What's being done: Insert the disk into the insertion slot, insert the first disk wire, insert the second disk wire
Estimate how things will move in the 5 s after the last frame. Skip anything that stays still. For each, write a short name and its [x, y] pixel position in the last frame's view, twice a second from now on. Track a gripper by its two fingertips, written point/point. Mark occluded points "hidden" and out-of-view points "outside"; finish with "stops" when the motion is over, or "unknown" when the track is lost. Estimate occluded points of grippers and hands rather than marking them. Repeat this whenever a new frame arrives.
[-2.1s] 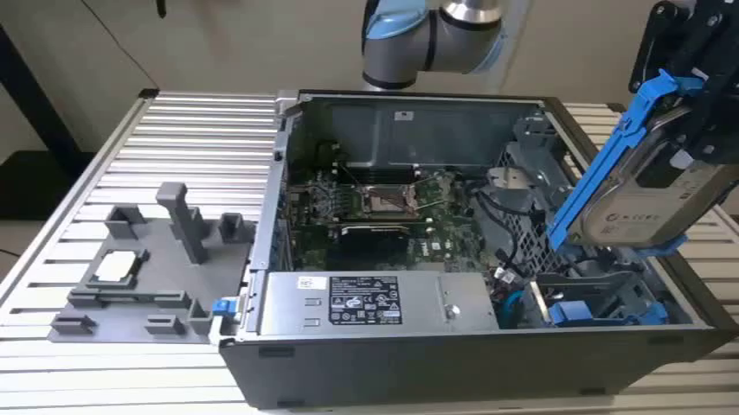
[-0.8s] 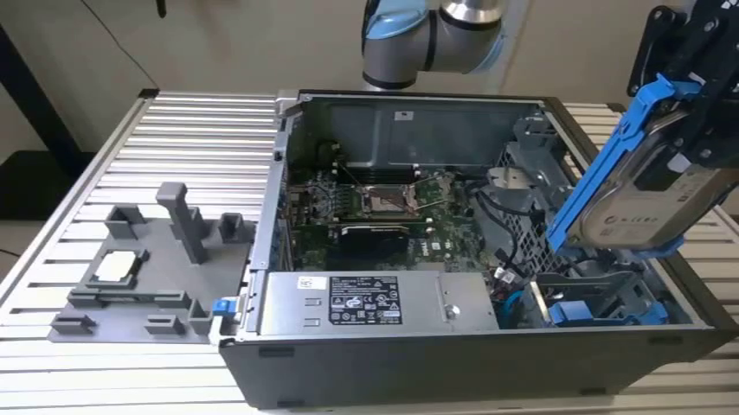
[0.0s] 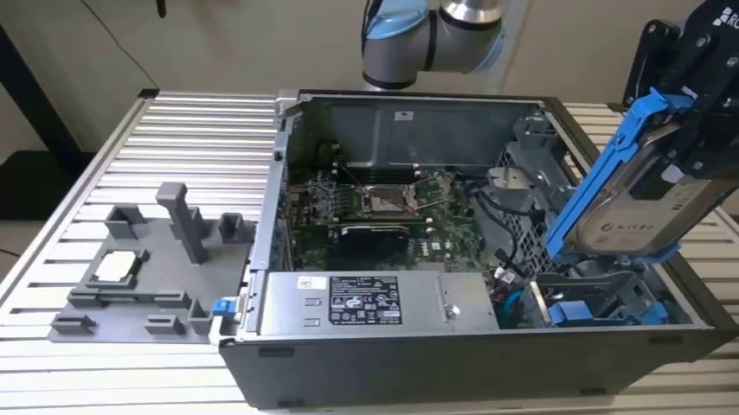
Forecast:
hard disk in blue caddy: [654, 187] [649, 195] [648, 201] [649, 206] [650, 213] [649, 219] [645, 226] [641, 232] [638, 237] [633, 242] [628, 248]
gripper: [626, 174]/[643, 194] [622, 182]/[639, 203] [622, 187]/[638, 208] [623, 192]/[640, 213] [625, 197]/[641, 218] [623, 204]/[639, 225] [620, 211]/[636, 232] [617, 217]/[632, 238] [614, 221]/[629, 242] [611, 225]/[626, 245] [607, 230]/[622, 251]

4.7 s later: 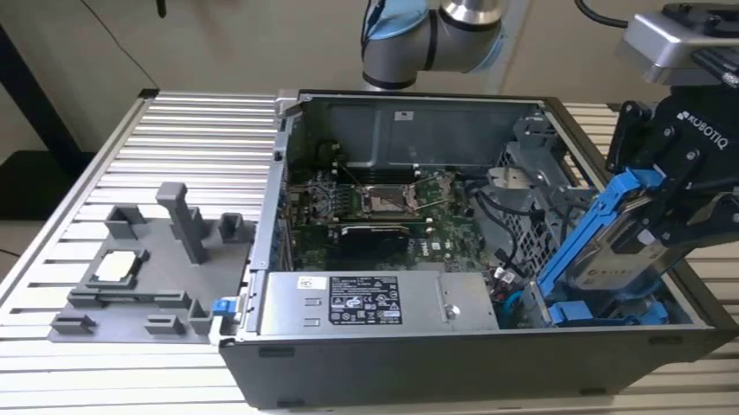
hard disk in blue caddy: [632, 243] [626, 250] [620, 257] [616, 261] [612, 265] [609, 268] [599, 279] [587, 291] [575, 304] [570, 309] [570, 309]
gripper: [610, 226]/[625, 247] [605, 233]/[619, 254] [601, 240]/[614, 260] [596, 246]/[609, 266] [592, 250]/[605, 271] [591, 252]/[604, 272] [591, 252]/[604, 272] [589, 248]/[607, 276] [587, 243]/[611, 281] [591, 237]/[616, 276] [594, 235]/[620, 273]

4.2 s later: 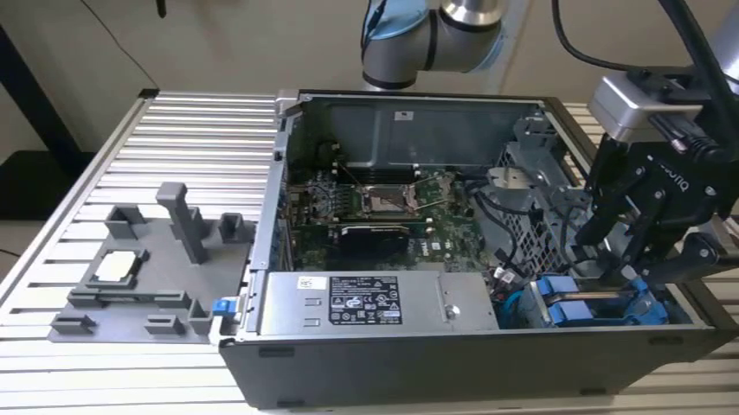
gripper: [588, 241]/[612, 279] [593, 235]/[618, 273] [598, 233]/[623, 271] [606, 226]/[631, 264] [609, 221]/[634, 259] [617, 221]/[643, 259] [622, 219]/[648, 257] [624, 216]/[648, 254] [634, 216]/[659, 254] [636, 214]/[659, 249] [644, 228]/[649, 236]

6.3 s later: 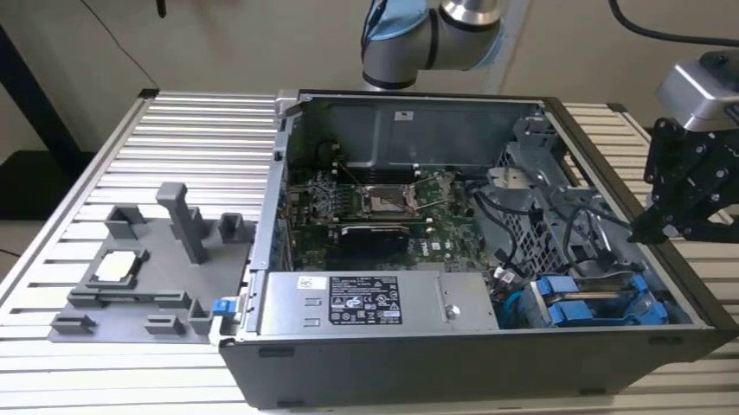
gripper: [644, 228]/[649, 236] [643, 231]/[649, 239] [643, 235]/[648, 244] [642, 241]/[648, 249] [631, 244]/[636, 252] [626, 249]/[631, 257] [627, 254]/[633, 262] [624, 259]/[629, 267] [621, 263]/[627, 271] stops

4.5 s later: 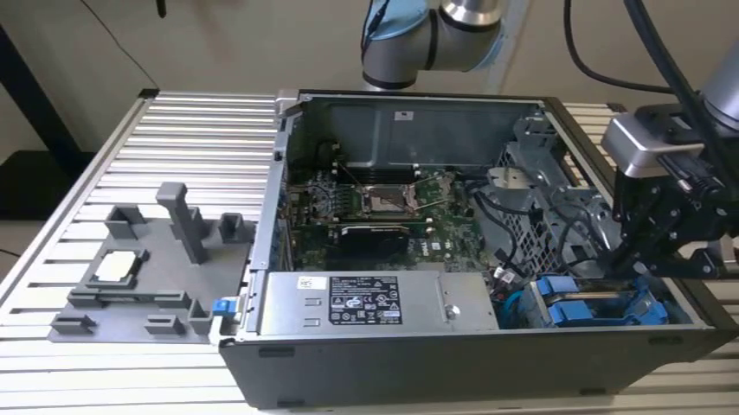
gripper: [620, 265]/[625, 273] [620, 266]/[626, 273] [620, 267]/[625, 275] [619, 267]/[624, 275] [618, 267]/[623, 275] [616, 270]/[622, 277] [614, 272]/[620, 280] [628, 251]/[638, 266] [641, 236]/[653, 250] [639, 233]/[651, 247] [631, 222]/[642, 235]

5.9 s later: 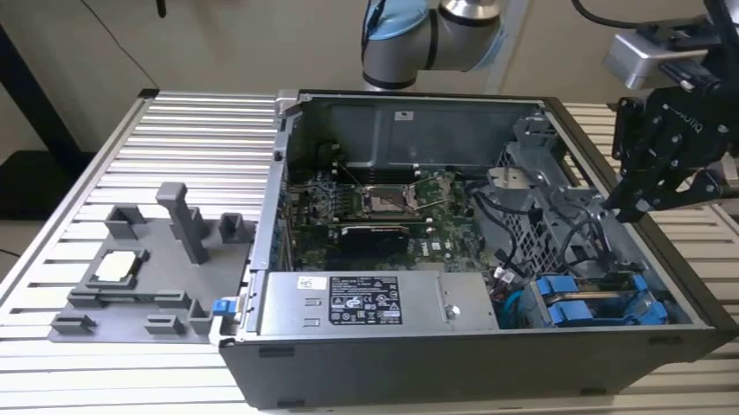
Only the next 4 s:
gripper: [617, 205]/[627, 217] [600, 201]/[609, 213] [578, 199]/[586, 211] [558, 200]/[565, 213] [549, 203]/[556, 215] [549, 206]/[557, 217] [539, 202]/[546, 212] [530, 204]/[537, 214] [529, 207]/[536, 217]

